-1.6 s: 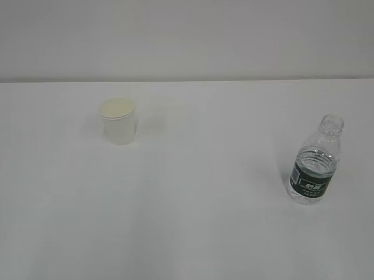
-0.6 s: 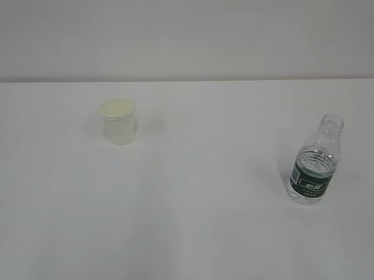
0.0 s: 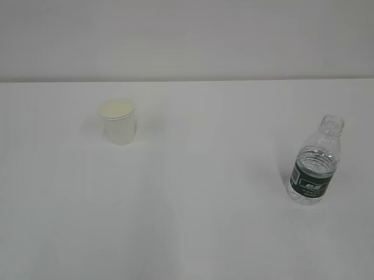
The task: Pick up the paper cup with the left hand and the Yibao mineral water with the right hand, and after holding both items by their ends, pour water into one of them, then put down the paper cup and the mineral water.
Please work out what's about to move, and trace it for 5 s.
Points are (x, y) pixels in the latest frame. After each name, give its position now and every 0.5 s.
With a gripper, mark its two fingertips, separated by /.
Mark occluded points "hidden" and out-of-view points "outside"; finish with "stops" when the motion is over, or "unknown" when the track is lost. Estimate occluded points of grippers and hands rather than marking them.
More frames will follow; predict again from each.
robot's left gripper: outside outside outside outside outside outside outside outside/(23, 68) (18, 104)/(46, 105) (36, 105)/(63, 109) (31, 90)/(59, 93)
robot's right gripper: outside outside outside outside outside outside outside outside outside (364, 119)/outside (365, 101)/outside

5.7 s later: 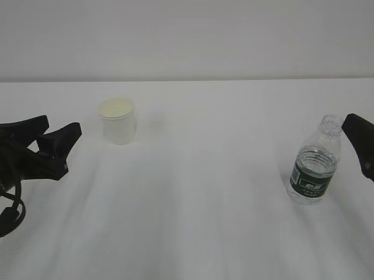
clear water bottle with green label: (316, 162) (316, 162) (316, 162) (316, 162) (316, 162) (316, 162) (316, 162) (316, 162) (317, 161) (316, 159) (315, 155)
robot's right gripper: (351, 122)/outside (319, 150)/(353, 144) (333, 162)/(370, 157) (334, 165)/(371, 158) (318, 197)/(352, 188) (302, 205)/(338, 194) (302, 191)/(339, 182) (294, 188)/(329, 180) (289, 176)/(324, 170) (291, 164)/(326, 159) (286, 171)/(320, 168)

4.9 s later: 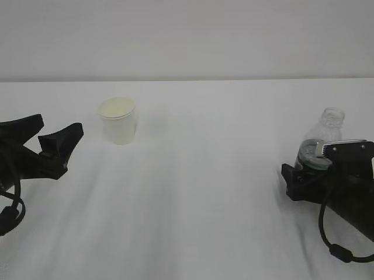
clear water bottle with green label: (316, 155) (315, 152) (315, 150) (315, 149) (317, 147) (316, 146) (314, 146) (313, 145) (311, 145) (313, 145) (315, 144)
robot's right gripper: (286, 172)/(320, 168) (286, 163)/(320, 161) (287, 160)/(320, 158) (287, 159)/(321, 157) (291, 159)/(318, 157) (291, 157)/(318, 154) (287, 149)/(321, 144) (288, 150)/(322, 146) (288, 153)/(321, 148) (291, 152)/(319, 149) (293, 152)/(317, 149)

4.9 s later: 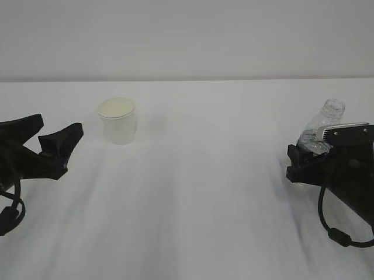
clear water bottle with green label: (315, 144) (314, 144) (313, 145) (315, 146) (321, 147) stops
robot's left gripper: (46, 120)/(78, 126) (46, 120)/(78, 126) (46, 120)/(78, 126) (49, 127)/(81, 133) (49, 127)/(81, 133) (49, 127)/(81, 134) (60, 130)/(91, 137) (87, 130)/(115, 136) (101, 137)/(127, 143) (111, 141)/(136, 147) (96, 138)/(120, 142)
robot's right gripper: (293, 152)/(317, 149) (293, 152)/(316, 149) (294, 153)/(315, 148) (293, 153)/(316, 149) (301, 154)/(325, 151) stops

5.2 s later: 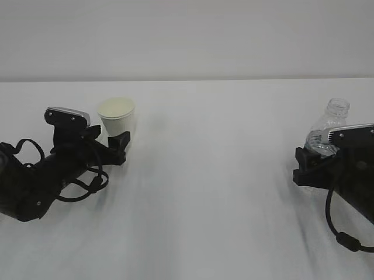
clear water bottle with green label: (323, 147) (325, 135) (331, 134) (342, 132) (355, 130) (352, 130) (350, 131) stops
robot's left gripper: (103, 131)/(127, 136) (104, 130)/(128, 135) (104, 130)/(128, 135) (105, 130)/(129, 135) (105, 130)/(129, 135) (107, 130)/(128, 135) (107, 130)/(128, 135) (102, 129)/(124, 133) (100, 129)/(129, 134) (107, 126)/(134, 131) (110, 122)/(137, 127)
robot's right gripper: (301, 154)/(324, 151) (301, 145)/(325, 142) (306, 147)/(331, 141) (317, 141)/(343, 135) (331, 141)/(359, 136) (331, 141)/(359, 135) (325, 141)/(352, 134) stops

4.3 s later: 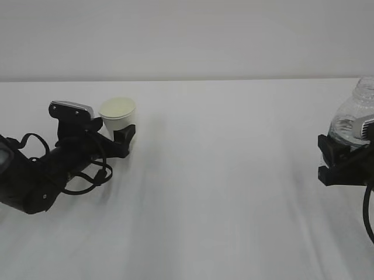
robot's left gripper: (105, 124)/(132, 129) (110, 123)/(137, 128) (111, 118)/(138, 123) (112, 118)/(138, 123) (114, 128)/(139, 132) (116, 123)/(141, 127) (118, 118)/(142, 121) (119, 117)/(141, 120) (121, 117)/(140, 120) (123, 115)/(141, 119) (117, 113)/(135, 116)

